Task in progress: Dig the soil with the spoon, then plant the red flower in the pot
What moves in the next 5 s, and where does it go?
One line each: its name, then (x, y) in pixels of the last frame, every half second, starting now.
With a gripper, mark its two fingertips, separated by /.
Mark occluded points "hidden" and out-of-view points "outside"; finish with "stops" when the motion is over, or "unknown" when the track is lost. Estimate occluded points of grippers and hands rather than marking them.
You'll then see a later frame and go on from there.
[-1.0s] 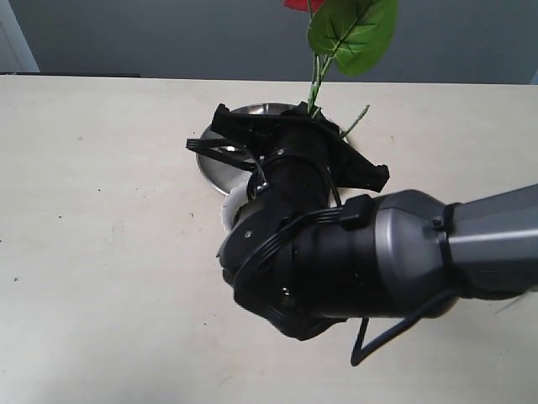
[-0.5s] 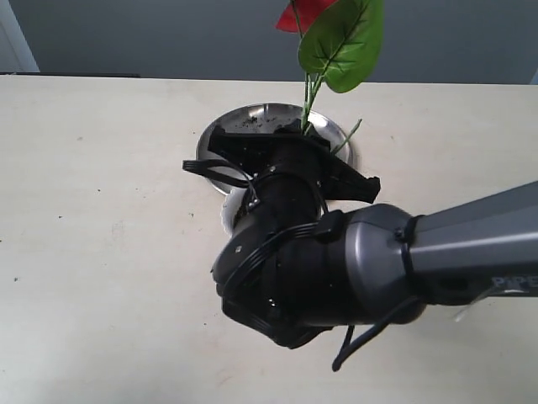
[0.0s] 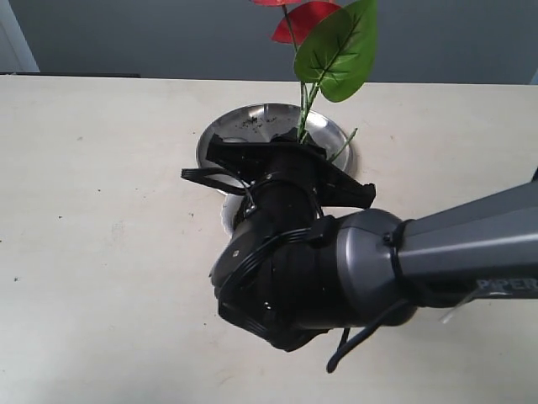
red artificial flower with green leaf: (310, 99) (309, 101) (308, 103) (308, 106) (308, 109) (309, 112) (310, 114) (314, 113) (321, 109) (318, 105) (318, 105)
robot's right gripper: (300, 140)/(294, 138) (298, 146)/(292, 145) (298, 146)/(286, 143) (294, 156)/(280, 151) (297, 162)/(283, 156) (295, 169)/(282, 163) (295, 172)/(282, 166) (296, 181)/(274, 171) (299, 195)/(262, 177) (302, 206)/(263, 188) (293, 247)/(252, 227)

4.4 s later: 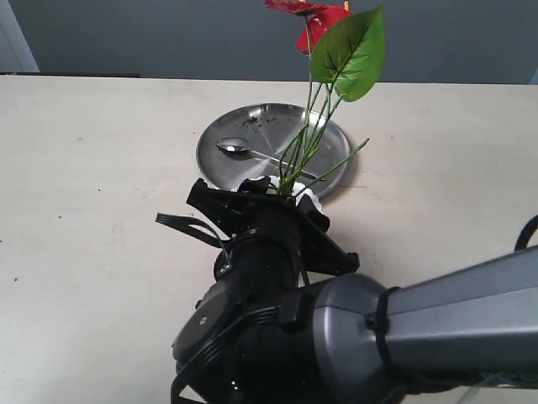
robot's right gripper: (303, 202)/(264, 184) (293, 229)/(253, 210) (282, 326)/(269, 310) (312, 217)/(312, 217) outside outside outside outside stops

